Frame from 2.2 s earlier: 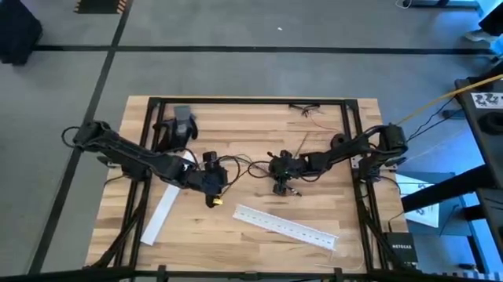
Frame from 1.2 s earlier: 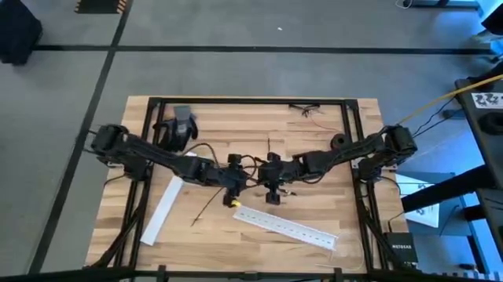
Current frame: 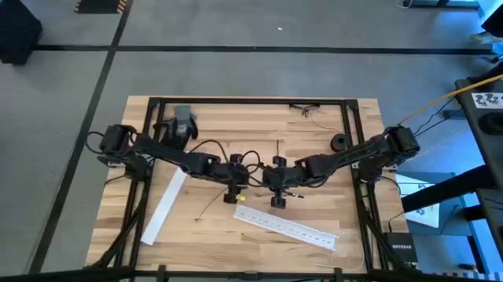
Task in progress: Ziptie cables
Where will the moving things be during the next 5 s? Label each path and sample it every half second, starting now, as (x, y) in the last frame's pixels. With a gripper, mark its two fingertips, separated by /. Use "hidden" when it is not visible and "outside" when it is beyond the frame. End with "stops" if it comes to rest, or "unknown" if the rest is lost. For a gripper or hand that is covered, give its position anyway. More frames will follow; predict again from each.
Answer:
white slotted cable duct: (285, 227) (285, 227) (285, 227) (285, 227) (285, 227) (285, 227) (285, 227) (285, 227) (288, 227) (296, 232) (293, 230)
zip-tied wire bundle: (248, 179) (249, 179) (250, 179) (251, 179) (253, 187) (253, 200) (254, 206) (255, 212) (264, 214) (273, 222) (269, 219)
left gripper: (251, 181)/(251, 179) (257, 181)/(257, 179) (256, 178)/(256, 175) (256, 179)/(256, 175) (246, 186)/(246, 183) (239, 200)/(239, 198) (242, 208)/(242, 205) (245, 215)/(245, 212) (245, 213)/(245, 211) (253, 216)/(257, 204) (250, 210)/(254, 202)
right gripper: (262, 183)/(262, 180) (260, 183)/(260, 180) (262, 183)/(262, 180) (264, 184)/(264, 182) (269, 191)/(269, 189) (274, 202)/(274, 200) (277, 210)/(277, 208) (279, 219)/(281, 216) (285, 221)/(286, 219) (294, 224)/(295, 222) (293, 221)/(295, 217)

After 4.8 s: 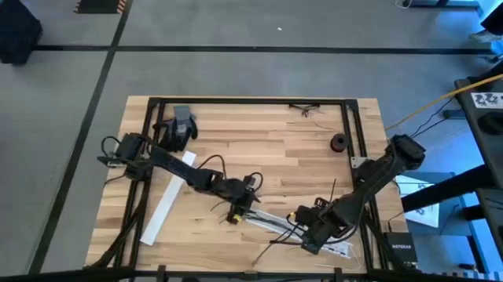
white slotted cable duct: (298, 233) (286, 226) (274, 214) (272, 213) stops
zip-tied wire bundle: (272, 222) (264, 216) (248, 209) stops
left gripper: (255, 214)/(260, 202) (244, 205)/(245, 202) (227, 205)/(228, 202) (236, 206)/(237, 203) (242, 206)/(242, 203) (246, 205)/(247, 202) (248, 205)/(249, 202) (249, 204)/(250, 201) (251, 204)/(252, 199) (257, 201)/(259, 190) (254, 199)/(256, 185)
right gripper: (295, 223)/(296, 221) (291, 217)/(292, 212) (297, 211)/(299, 205) (291, 208)/(293, 203) (292, 207)/(294, 202) (295, 207)/(296, 201) (291, 209)/(292, 204) (286, 210)/(287, 206) (278, 211)/(278, 208) (277, 213)/(277, 208) (279, 212)/(277, 198)

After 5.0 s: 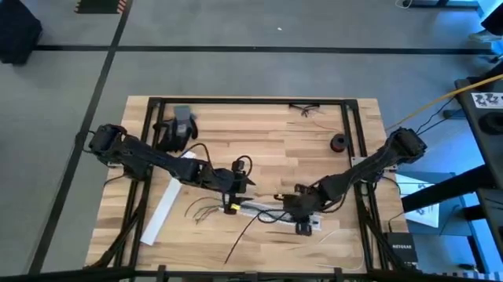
white slotted cable duct: (270, 215) (270, 215) (270, 215) (270, 215) (268, 209) (264, 186) stops
zip-tied wire bundle: (248, 209) (248, 209) (248, 209) (248, 209) (247, 204) (244, 186) stops
left gripper: (254, 199)/(256, 185) (245, 197)/(246, 183) (245, 200)/(246, 189) (244, 204)/(245, 195) (238, 202)/(239, 197) (233, 188)/(234, 183) (226, 190)/(227, 183) (212, 190)/(215, 179) (202, 188)/(206, 175) (199, 181)/(203, 170) (193, 178)/(198, 167)
right gripper: (279, 212)/(277, 198) (289, 218)/(287, 201) (295, 222)/(293, 207) (300, 226)/(298, 212) (299, 220)/(290, 206) (292, 208)/(284, 192) (277, 199)/(279, 177) (274, 202)/(275, 180) (272, 201)/(273, 178) (270, 194)/(272, 169) (271, 195)/(273, 172)

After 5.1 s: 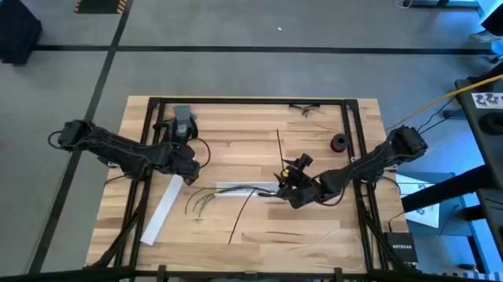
left gripper: (192, 177)/(197, 166) (185, 172)/(195, 160) (182, 170)/(194, 160) (183, 169)/(195, 162) (185, 171)/(198, 166) (187, 173)/(199, 169) (190, 174)/(202, 172) (190, 176)/(202, 174) (192, 177)/(204, 176) stops
right gripper: (272, 196)/(273, 173) (270, 181)/(279, 167) stops

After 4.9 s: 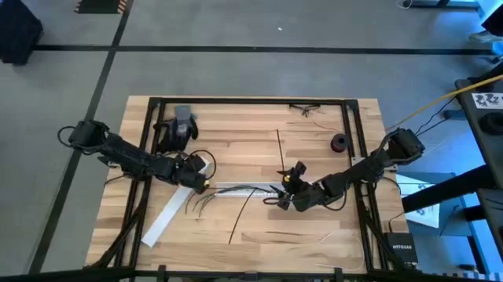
left gripper: (193, 178)/(204, 178) (193, 178)/(204, 178) (189, 178)/(200, 180) (186, 178)/(198, 181) (187, 177)/(199, 180) (188, 178)/(200, 181) (188, 178)/(200, 181) (188, 178)/(199, 181) (186, 179)/(197, 183) stops

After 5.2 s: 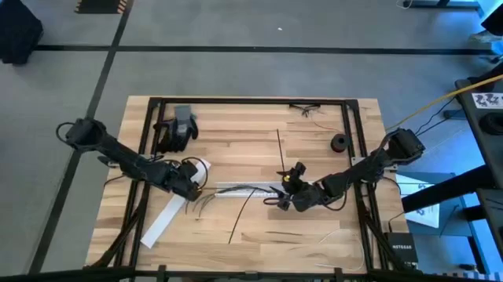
white duct cover strip: (176, 203) (178, 203) (185, 196) (196, 180) (206, 169) (208, 166) (207, 159) (210, 149) (215, 153) (214, 152) (208, 147)
left gripper: (183, 181)/(195, 186) (186, 181)/(197, 187) (194, 178)/(204, 186) (206, 163)/(213, 173) (214, 155)/(221, 167) (215, 153)/(223, 165) (219, 146)/(227, 160) (216, 141)/(222, 159) (223, 143)/(226, 163) (235, 143)/(237, 160) (239, 136)/(241, 146)
right gripper: (269, 186)/(276, 172) (269, 186)/(276, 172) (269, 186)/(276, 172) (255, 178)/(262, 165) (233, 170)/(243, 157) (229, 159)/(240, 153) (227, 153)/(238, 151) (234, 150)/(240, 149) (238, 157)/(241, 152) (245, 156)/(247, 148) (257, 152)/(259, 139)

